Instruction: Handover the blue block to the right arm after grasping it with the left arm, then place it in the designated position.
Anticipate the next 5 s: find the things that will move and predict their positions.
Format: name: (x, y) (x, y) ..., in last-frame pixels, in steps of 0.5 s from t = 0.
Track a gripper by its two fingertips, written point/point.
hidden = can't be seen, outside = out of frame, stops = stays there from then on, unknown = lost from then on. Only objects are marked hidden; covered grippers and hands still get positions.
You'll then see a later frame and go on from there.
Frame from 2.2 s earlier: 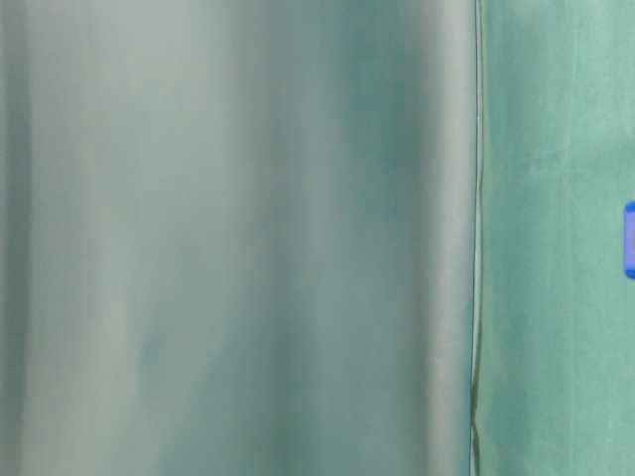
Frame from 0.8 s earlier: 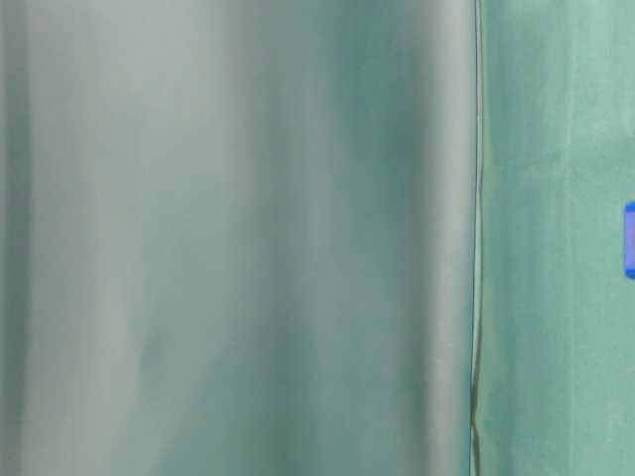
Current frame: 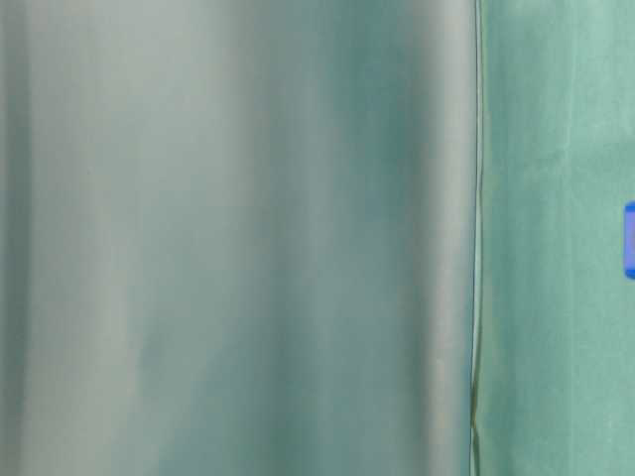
left gripper: outside outside (119, 207)/(152, 214) (165, 198)/(190, 207) (254, 207)/(259, 204) (290, 215)/(287, 206) (300, 221)/(296, 210) (311, 226)/(307, 214) (324, 229)/(320, 218) (358, 232)/(353, 222) outside

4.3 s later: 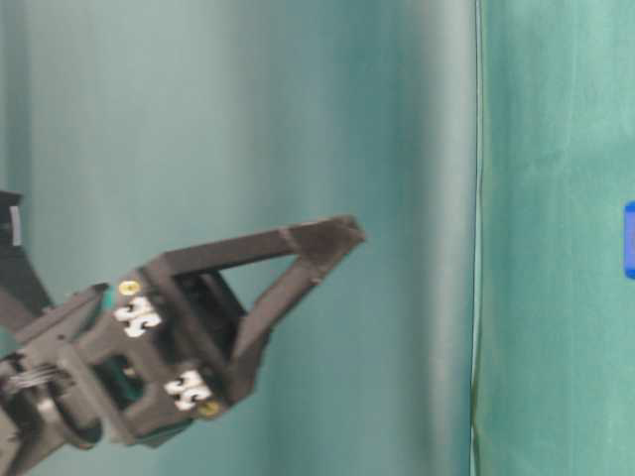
blue block: (630, 240) (630, 240) (630, 240) (630, 240) (630, 240) (632, 241) (567, 240) (472, 239) (342, 234) (187, 238) (197, 244)
left gripper: (358, 232)/(353, 222) outside outside outside outside outside outside outside (377, 229)/(371, 227) (213, 232)/(211, 232) (223, 237)/(221, 238)

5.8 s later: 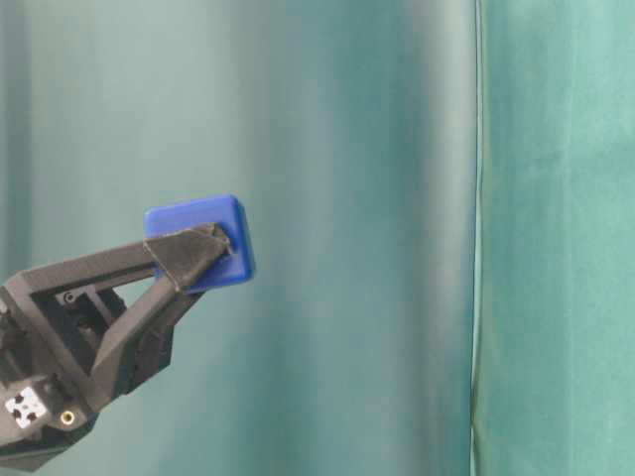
blue block: (199, 243) (176, 242) (128, 251) (96, 259) (89, 261) (88, 261) (88, 261) (88, 261) (91, 264) (94, 268) (95, 269)
left gripper: (224, 236)/(223, 237) (199, 231)/(202, 234) (142, 235)/(157, 243) (101, 240)/(128, 251) (92, 241)/(122, 253) (91, 241)/(121, 253) (91, 241)/(121, 253) (91, 241)/(121, 253) (94, 244)/(124, 256) (97, 248)/(126, 260) (98, 250)/(128, 262)

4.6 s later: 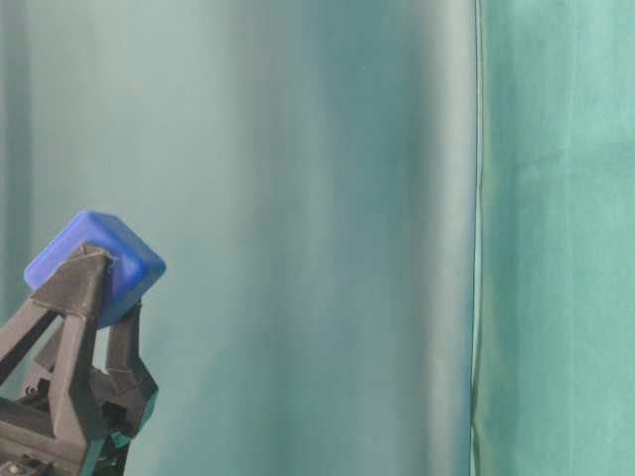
blue block: (94, 269) (95, 270) (96, 276) (96, 280) (94, 281) (101, 284) (104, 284) (107, 285) (101, 245) (97, 212) (112, 206)
left gripper: (97, 249)/(127, 261) (98, 250)/(128, 262) (99, 255)/(129, 267) (99, 259)/(129, 271) (97, 260)/(127, 272) (103, 262)/(133, 275) (103, 266)/(137, 274) (100, 268)/(142, 273) (97, 316)/(144, 304) (91, 344)/(138, 326) (91, 348)/(136, 329)
right gripper: outside (32, 18)/(159, 1) (9, 153)/(136, 132) (24, 285)/(154, 263) (21, 316)/(153, 295) (31, 318)/(164, 298) (38, 318)/(170, 297) (44, 317)/(175, 297) (48, 284)/(168, 256) (50, 255)/(160, 223) (69, 243)/(131, 219)

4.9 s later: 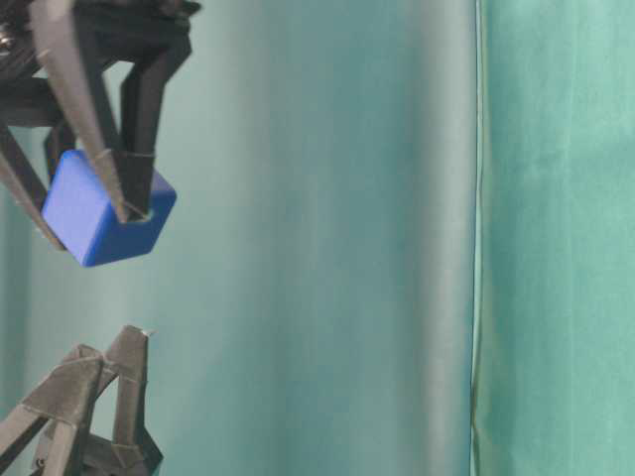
blue block: (107, 207) (134, 199) (135, 196) (133, 195) (133, 195) (143, 192) (186, 171) (215, 155) (255, 168) (384, 211) (539, 258)
right gripper: (62, 248)/(132, 219) (96, 221)/(128, 221) (99, 214)/(122, 220) (97, 213)/(120, 220) (97, 213)/(120, 220) (108, 209)/(132, 216) (155, 191)/(183, 197) (186, 178)/(216, 181) (226, 193)/(262, 196) (356, 240)/(406, 244) (512, 288)/(569, 294)

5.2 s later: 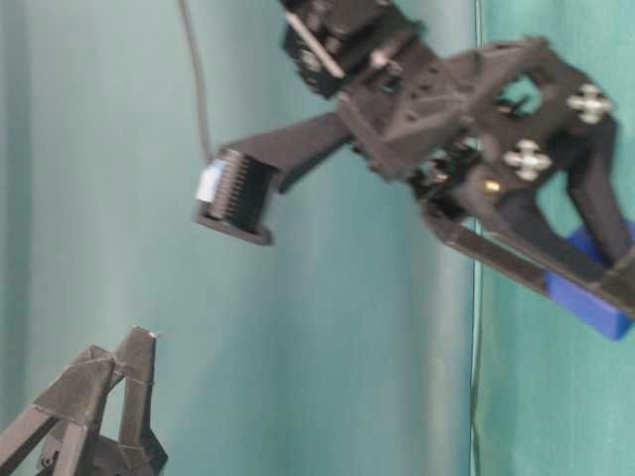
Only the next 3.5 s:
blue block: (605, 276) (625, 295) (625, 295) (625, 294) hidden hidden hidden hidden
right gripper: (578, 305)/(633, 313) outside outside outside (443, 316)/(488, 322) (383, 299)/(413, 303) (281, 271)/(288, 271) (180, 242)/(163, 239)

